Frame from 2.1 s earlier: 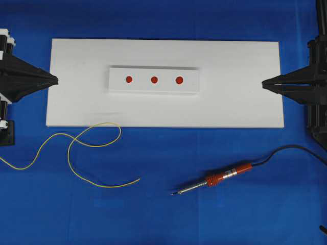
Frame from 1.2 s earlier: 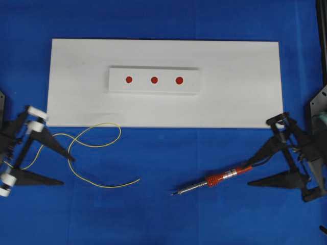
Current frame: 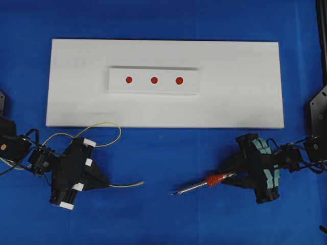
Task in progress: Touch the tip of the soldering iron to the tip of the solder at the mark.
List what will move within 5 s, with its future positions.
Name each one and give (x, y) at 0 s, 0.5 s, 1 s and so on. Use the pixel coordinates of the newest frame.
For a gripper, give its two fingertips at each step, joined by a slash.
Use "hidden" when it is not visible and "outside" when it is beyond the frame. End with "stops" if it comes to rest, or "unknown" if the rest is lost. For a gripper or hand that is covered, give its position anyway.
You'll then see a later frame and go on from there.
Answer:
red-handled soldering iron: (216, 179) (217, 167) (219, 155) (218, 126) (212, 86) (205, 80) (205, 80) (202, 80) (191, 81) (176, 81) (171, 81)
yellow solder wire: (77, 152) (75, 148) (74, 145) (71, 135) (67, 121) stops
robot's left gripper: (101, 185)/(99, 188) (102, 186)/(101, 188) (96, 183)/(95, 186) (102, 128)/(102, 131) (98, 88)/(99, 91) (99, 91)/(100, 93) (105, 94)/(106, 97) stops
robot's right gripper: (225, 181)/(223, 173) (223, 179)/(222, 175) (229, 172)/(228, 167) (229, 122)/(228, 118) (217, 87)/(218, 83) (213, 85)/(214, 81) (212, 86)/(213, 81) (211, 86)/(212, 82) (194, 84)/(194, 80) (179, 85)/(180, 81) (179, 85)/(180, 81)

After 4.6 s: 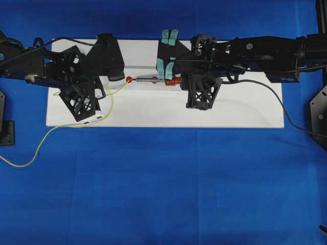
red-handled soldering iron: (173, 81) (171, 81) (171, 81) (171, 81) (171, 81) (171, 81) (171, 81) (174, 77) (184, 75) (195, 72) (205, 70)
yellow solder wire: (67, 119) (67, 119) (67, 119) (67, 119) (67, 119) (67, 119) (61, 117) (58, 117) (63, 117) (68, 117) (73, 117)
robot's left gripper: (105, 95)/(106, 97) (105, 94)/(106, 97) (105, 94)/(106, 97) (105, 94)/(105, 97) (105, 94)/(105, 97) (104, 93)/(105, 96) (83, 90)/(83, 92) (75, 89)/(76, 92) (75, 90)/(76, 92) (97, 91)/(98, 94) (132, 97)/(133, 99)
robot's right gripper: (180, 85)/(181, 81) (179, 85)/(180, 81) (179, 85)/(179, 81) (179, 85)/(179, 81) (179, 85)/(179, 81) (179, 85)/(179, 81) (179, 84)/(179, 80) (180, 82)/(181, 78) (209, 76)/(210, 72) (210, 74)/(211, 70) (213, 76)/(214, 71)

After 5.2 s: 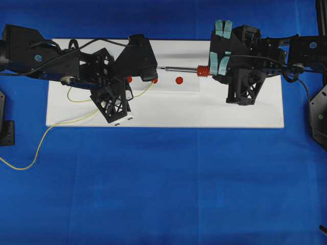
red-handled soldering iron: (206, 71) (204, 74) (197, 79) (196, 82) (196, 80) (196, 80) (196, 80) (196, 80) (197, 80) (204, 78) (216, 76)
robot's left gripper: (133, 96)/(134, 99) (132, 96)/(133, 98) (132, 96)/(133, 98) (132, 95)/(133, 98) (132, 96)/(133, 98) (133, 95)/(134, 98) (133, 95)/(134, 98) (133, 95)/(134, 98) (128, 94)/(129, 96) (111, 91)/(112, 93) (110, 91)/(111, 94)
robot's right gripper: (214, 77)/(215, 72) (213, 80)/(214, 76) (206, 84)/(206, 80) (204, 88)/(205, 84) (204, 85)/(205, 81) (205, 85)/(205, 81) (205, 85)/(206, 81) (205, 86)/(206, 81) (205, 85)/(206, 81) (205, 85)/(206, 81) (227, 82)/(228, 78)

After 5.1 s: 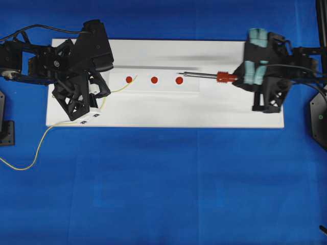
yellow solder wire: (68, 118) (74, 117) (86, 113) stops
robot's left gripper: (110, 91)/(111, 94) (134, 92)/(135, 95) (163, 98)/(163, 101) stops

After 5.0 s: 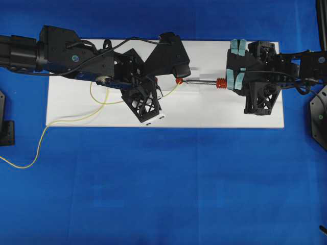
red-handled soldering iron: (224, 83) (224, 83) (226, 80) (228, 76) (242, 83) (237, 130) (228, 176) (219, 179) stops
yellow solder wire: (86, 113) (85, 113) (80, 114) (76, 115) (73, 119) (72, 137) (76, 157) (78, 158) stops
robot's left gripper: (161, 97)/(162, 99) (160, 96)/(161, 99) (137, 91)/(138, 94) (132, 92)/(133, 95) (127, 92)/(128, 95) (124, 147)/(124, 150) (120, 191)/(120, 194) (123, 192)/(123, 195) (121, 174)/(118, 205) (114, 119)/(108, 152) (75, 92)/(69, 127)
robot's right gripper: (233, 89)/(234, 84) (233, 88)/(234, 84) (233, 88)/(233, 84) (232, 83)/(232, 79) (250, 81)/(251, 77) (250, 140)/(249, 135) (236, 178)/(235, 173) (228, 181)/(227, 176) (231, 192)/(224, 160) (251, 135)/(248, 96) (277, 113)/(278, 75)

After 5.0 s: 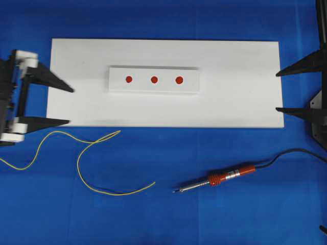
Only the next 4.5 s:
robot's left gripper: (74, 92)/(68, 127) (49, 93)/(44, 127) stops
robot's right gripper: (277, 114)/(278, 75) (270, 125)/(268, 89) stops

